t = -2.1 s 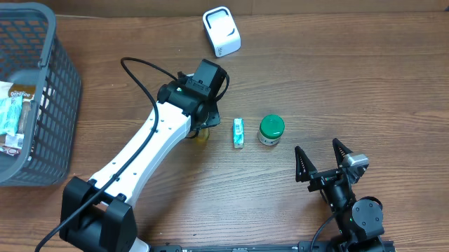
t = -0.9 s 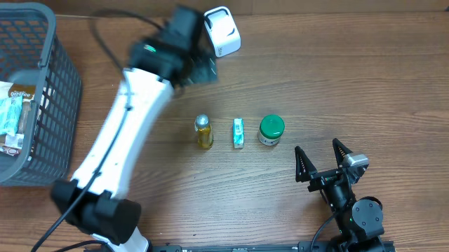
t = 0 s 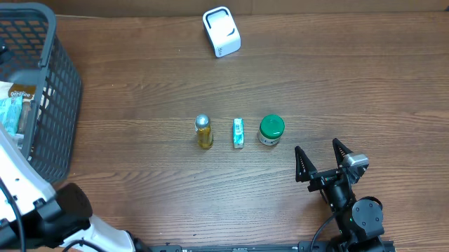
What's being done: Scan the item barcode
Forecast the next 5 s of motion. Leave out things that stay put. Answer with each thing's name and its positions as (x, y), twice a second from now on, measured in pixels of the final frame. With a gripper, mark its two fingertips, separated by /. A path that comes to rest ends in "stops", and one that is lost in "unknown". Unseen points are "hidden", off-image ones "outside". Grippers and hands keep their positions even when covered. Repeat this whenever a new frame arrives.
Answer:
robot's left gripper: outside outside/(22, 80) outside/(36, 106) (0, 118)/(37, 108) (2, 121)/(39, 113) (16, 125)/(32, 122) (15, 117)/(29, 113) outside outside/(22, 93) (4, 122)/(40, 111) outside/(30, 117)

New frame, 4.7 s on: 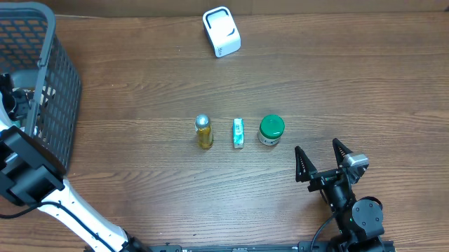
brown and cream snack bag: (18, 118) (19, 118) (19, 118) (22, 117) (32, 111) (30, 110) (26, 109) (24, 108) (25, 105) (27, 104) (30, 109)
teal soft packet: (7, 114) hidden hidden hidden hidden (15, 97) (8, 90) (4, 88) (7, 90) hidden (13, 95)
robot's left gripper: (0, 126)/(37, 115) outside/(27, 119) outside/(25, 119) (5, 123)/(22, 120) (21, 96)/(36, 93) (9, 109)/(45, 100) (10, 127)/(33, 115) (6, 125)/(36, 110) (2, 111)/(35, 97) (15, 108)/(31, 102) outside

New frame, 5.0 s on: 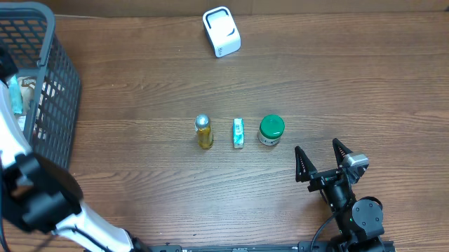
brown and cream snack bag: (30, 109) (42, 109) (42, 108) (33, 99) (1, 77) (56, 67) (132, 92) (152, 107) (155, 125) (156, 137) (156, 139)
robot's left gripper: outside (1, 99)/(40, 90) (20, 106)/(51, 103) (43, 112)/(43, 112) outside (55, 69)/(55, 69) (134, 89)/(134, 89) (149, 94)/(150, 94) (153, 118)/(153, 118) (157, 135)/(161, 134) (148, 120)/(165, 116)

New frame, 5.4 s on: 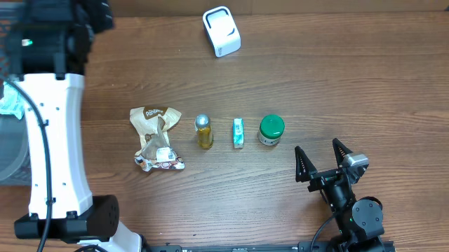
teal soft packet: (16, 98) (16, 98) (16, 98) hidden (16, 98) (17, 98) (21, 97) (23, 97) (23, 97) hidden (2, 57)
robot's left gripper: (42, 19)/(91, 8) outside/(2, 56) (5, 100)/(31, 90) (15, 105)/(40, 96) (12, 102)/(40, 94) (15, 108)/(23, 105) (34, 98)/(35, 98) (34, 93)/(57, 84) (24, 89)/(53, 84) (32, 96)/(45, 94) (29, 84)/(31, 83)

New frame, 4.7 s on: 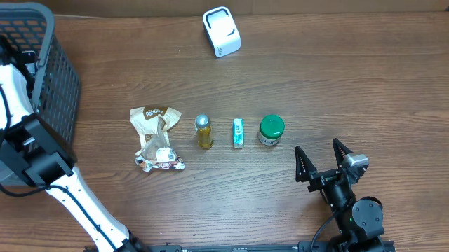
brown and cream snack bag: (156, 139) (156, 139) (156, 139) (156, 139) (156, 139) (156, 139) (156, 139) (156, 139) (146, 146) (138, 151) (138, 151)
teal soft packet: hidden (2, 57) (95, 43) (143, 84) (182, 120) (185, 127) (187, 129) (188, 130) (181, 134) (176, 136) (177, 135)
robot's left gripper: (38, 96)/(40, 95) outside (103, 47)/(106, 46) (172, 84)/(174, 83) (188, 110)/(190, 110) (189, 123)/(190, 122) (193, 121)/(195, 121) (193, 121)/(195, 121) (190, 123)/(193, 122) (177, 137)/(186, 135) (148, 112)/(181, 101)

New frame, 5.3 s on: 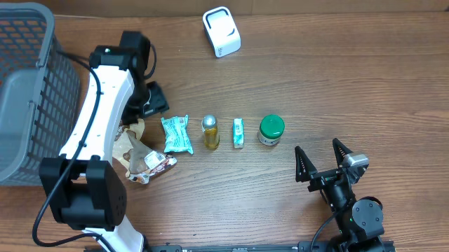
brown and cream snack bag: (138, 151) (138, 151) (138, 151) (138, 151) (142, 144) (147, 136) (149, 131) stops
robot's left gripper: (138, 122)/(160, 112) (134, 147)/(152, 136) (128, 133)/(149, 120) (123, 140)/(144, 127) (137, 144)/(145, 138) (150, 126)/(161, 122) (124, 94)/(159, 86) (87, 67)/(126, 60) stops

